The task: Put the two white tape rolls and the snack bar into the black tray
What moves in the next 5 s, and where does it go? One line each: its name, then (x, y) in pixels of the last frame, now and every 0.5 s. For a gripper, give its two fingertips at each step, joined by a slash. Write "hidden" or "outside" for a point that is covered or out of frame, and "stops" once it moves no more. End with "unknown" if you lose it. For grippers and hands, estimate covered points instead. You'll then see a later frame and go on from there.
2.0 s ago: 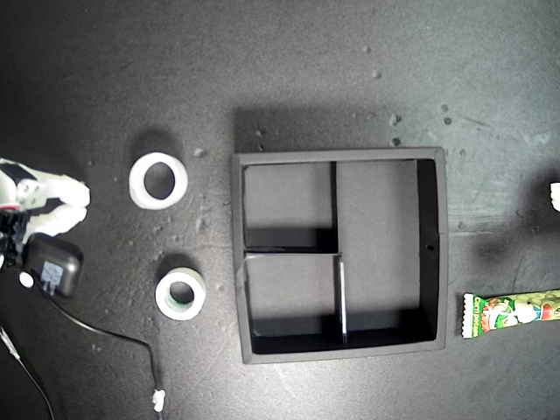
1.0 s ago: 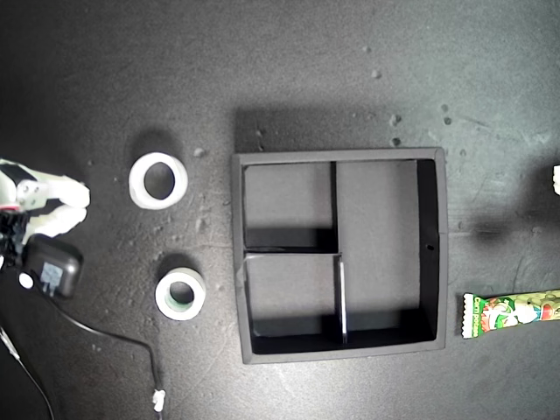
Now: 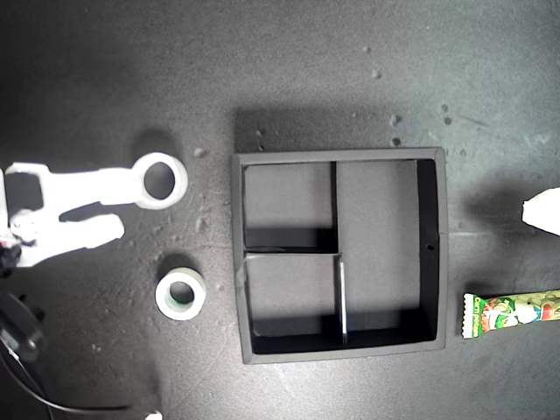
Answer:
large white tape roll: (158, 181) (158, 181) (154, 179) (249, 195) (301, 207) (282, 210) (274, 211) stops
green wrapped snack bar: (541, 308) (541, 308) (541, 308) (541, 308) (541, 308) (541, 308) (541, 307) (535, 292) (529, 276) (526, 278) (519, 295)
left gripper: (140, 186)/(123, 226) (160, 186)/(121, 223) (157, 184)/(138, 203) (253, 200)/(233, 216) (303, 212)/(285, 224) (310, 202)/(288, 236) (208, 224)/(165, 289) (197, 255)/(165, 302) (186, 285)/(166, 314) (183, 302)/(171, 320) (192, 300)/(182, 316)
right gripper: (524, 207)/(523, 218) (523, 227)/(523, 237) (528, 204)/(523, 225) outside (535, 268)/(551, 312) (540, 278)/(551, 346) (527, 280)/(536, 324) (519, 267)/(523, 307) (511, 254)/(509, 289) (507, 263)/(508, 289) (500, 292)/(512, 305)

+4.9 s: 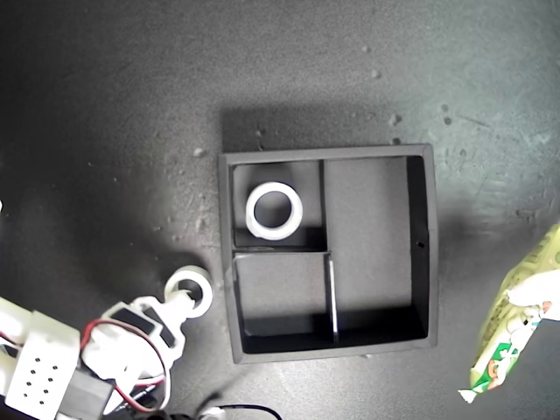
small white tape roll: (188, 292) (198, 290) (206, 289) (202, 265) (202, 270) (230, 282) (258, 295) (285, 308) stops
green wrapped snack bar: (525, 301) (495, 272) (463, 258) (422, 231) (378, 233) stops
left gripper: (190, 300)/(179, 317) (201, 298)/(191, 315) (208, 297)/(199, 314) (203, 272)/(194, 291) (207, 267)/(199, 291) (242, 279)/(231, 306) (277, 291)/(263, 321) (312, 304)/(296, 335) (203, 215)/(190, 240) (107, 189)/(99, 210) (94, 197)/(87, 215)
right gripper: (508, 296)/(521, 310) (467, 276)/(480, 287) (428, 270)/(440, 279) (390, 239)/(403, 250) (383, 232)/(391, 241) (434, 228)/(439, 242) (485, 224)/(487, 242) (536, 220)/(536, 242) (535, 211)/(535, 231) (550, 208)/(550, 226) (554, 205)/(554, 222)

